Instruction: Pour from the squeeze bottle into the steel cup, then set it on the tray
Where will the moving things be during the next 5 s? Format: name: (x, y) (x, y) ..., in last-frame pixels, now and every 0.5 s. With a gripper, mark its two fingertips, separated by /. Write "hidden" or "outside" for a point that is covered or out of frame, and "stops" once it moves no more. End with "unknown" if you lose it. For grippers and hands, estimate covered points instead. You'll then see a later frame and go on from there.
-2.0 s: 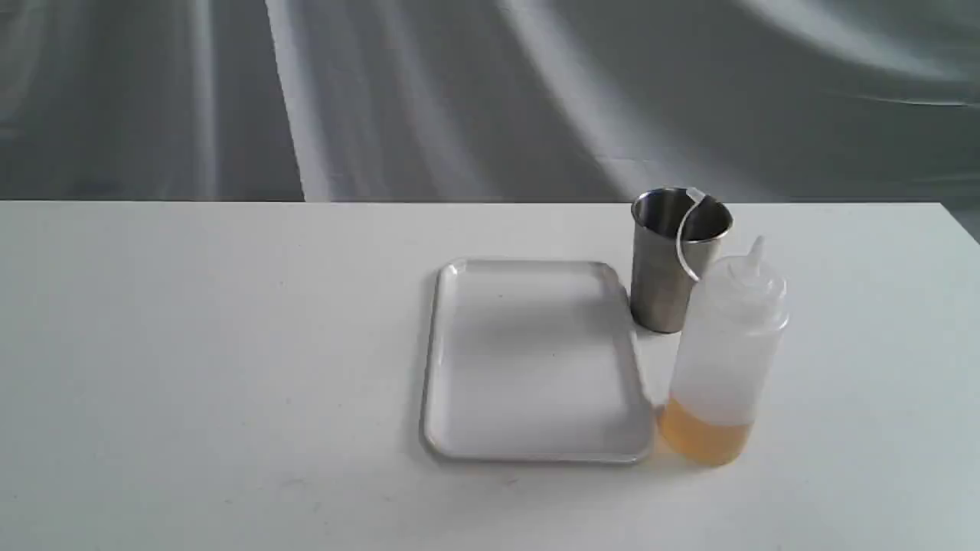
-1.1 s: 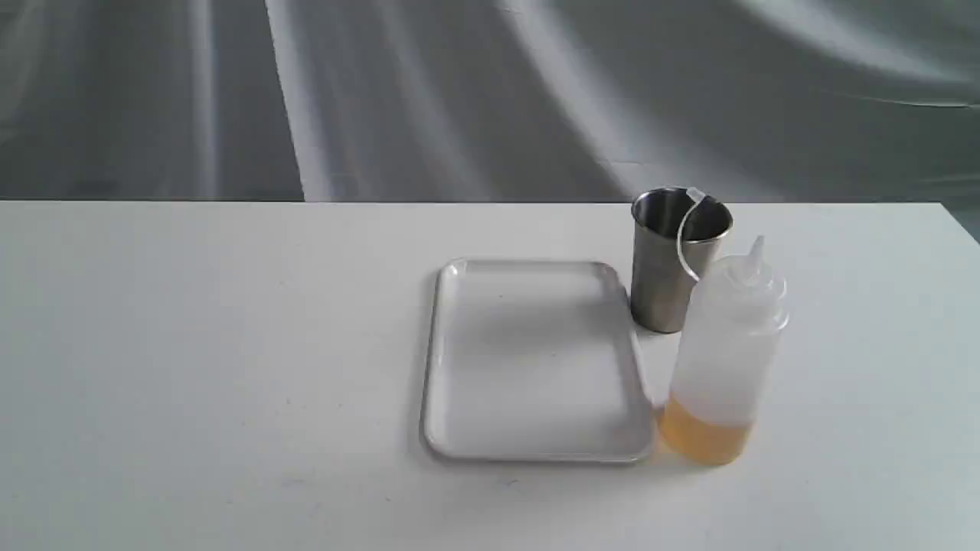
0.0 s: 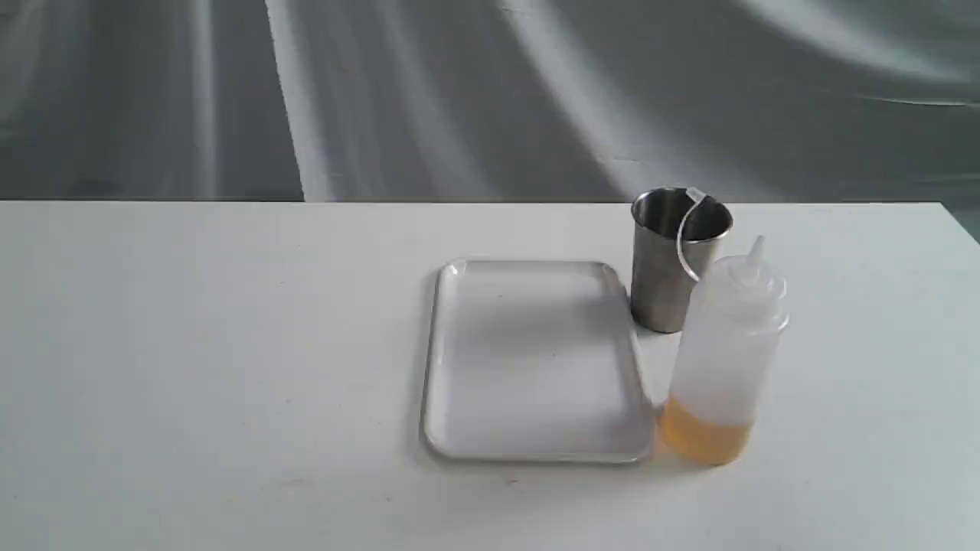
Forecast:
translucent squeeze bottle: (726, 360) (726, 360) (726, 360) (726, 360) (726, 360) (726, 360) (726, 360) (725, 358) (726, 346) (752, 322) (836, 320)
robot's right gripper: outside outside (900, 372)/(900, 372) (809, 418)/(809, 418) (753, 440)/(824, 421) (718, 425)/(830, 402) (690, 388)/(796, 367) (664, 365)/(764, 349) (668, 354)/(740, 345) (693, 318)/(770, 311) (789, 344)/(878, 330)

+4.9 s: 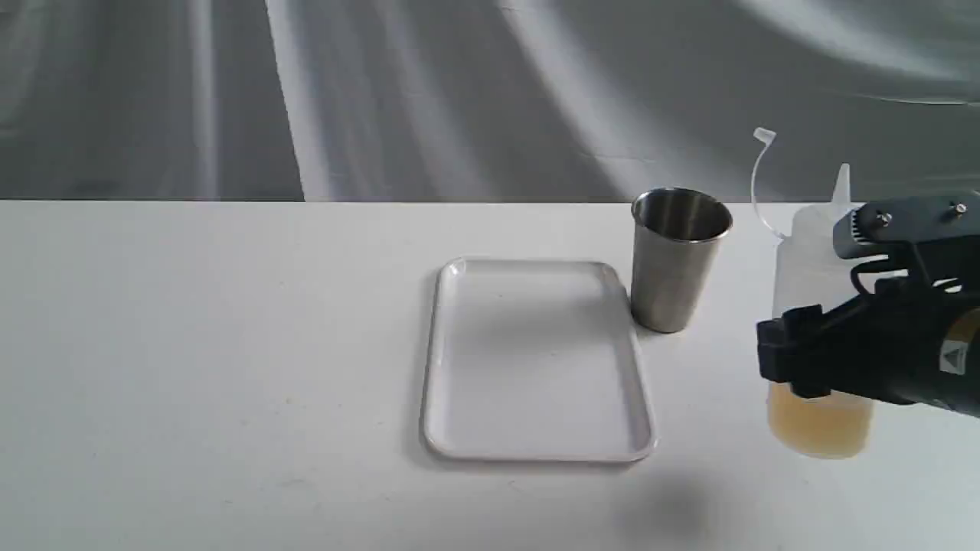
translucent squeeze bottle: (825, 326) (880, 297) (892, 246) (903, 194) (900, 156) (875, 136) (850, 116) (852, 120) (856, 108) (848, 93) (849, 105)
robot's right gripper: (772, 338)/(859, 326) (819, 314)/(911, 296) (928, 142)/outside (884, 164)/(975, 108) (873, 185)/(952, 128) (882, 164)/(961, 106) (829, 145)/(884, 78) (844, 147)/(886, 72) (859, 140)/(893, 61) (851, 121)/(887, 40) (850, 133)/(883, 50)

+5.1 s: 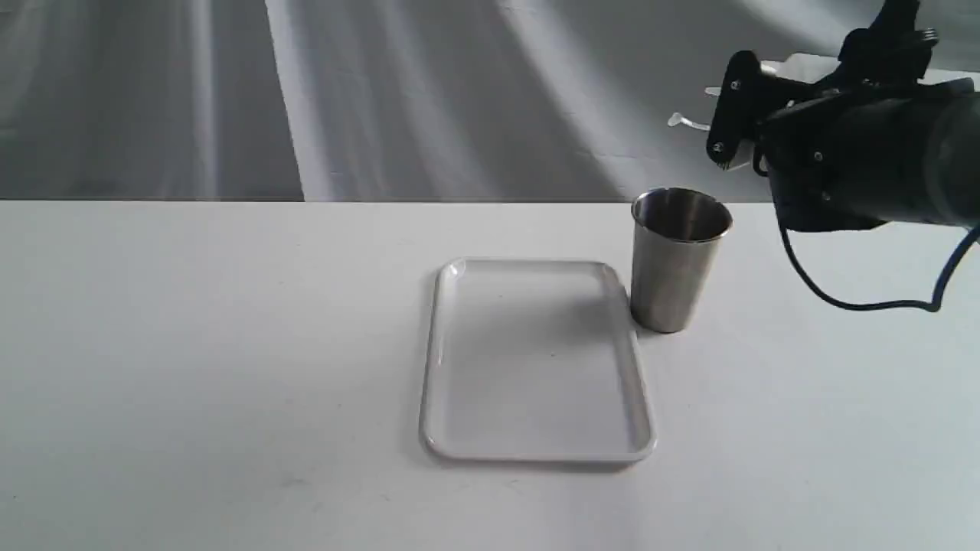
robot's right gripper: (858, 140)/(890, 58) (875, 138)/(900, 53) (886, 139)/(891, 53) (889, 138)/(894, 52) (887, 138)/(898, 52) (896, 137)/(888, 53) stops

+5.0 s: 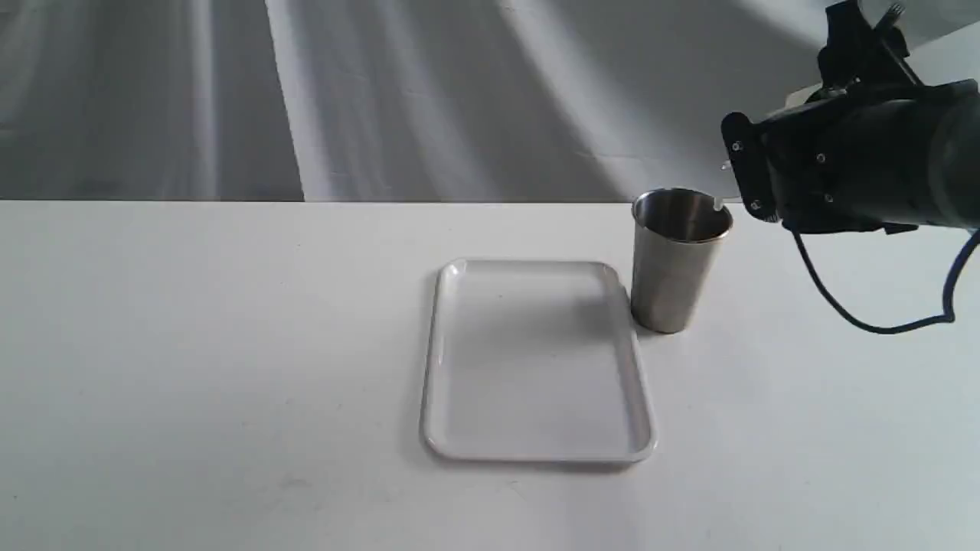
translucent squeeze bottle: (857, 113) (859, 113) (858, 125) (856, 128) (848, 113) (838, 94) (790, 104) (686, 159) (582, 214) (517, 247) (511, 253)
robot's right gripper: (903, 136)/(881, 55) (892, 138)/(892, 53) (876, 159)/(912, 77) (866, 159)/(921, 84) (847, 157)/(934, 111) (813, 110)/(908, 73) (687, 82)/(772, 53) (558, 117)/(628, 92) (500, 242)/(560, 208) (481, 261)/(544, 234) (471, 274)/(533, 247)

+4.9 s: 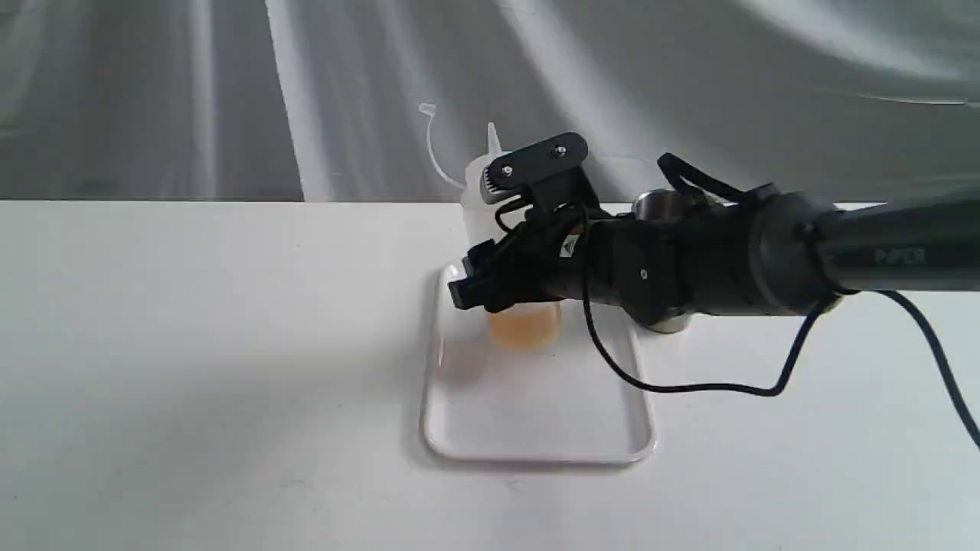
translucent squeeze bottle: (511, 249) (510, 266) (513, 283) (519, 288) (526, 293) stops
robot's right gripper: (471, 268)/(533, 241) (473, 286)/(533, 256) (476, 303)/(535, 271) (477, 307)/(536, 275) (467, 319)/(547, 274) (470, 279)/(553, 225) (543, 271)/(640, 200) (750, 365)/(796, 334) (838, 362)/(838, 362) (845, 368)/(845, 368) outside

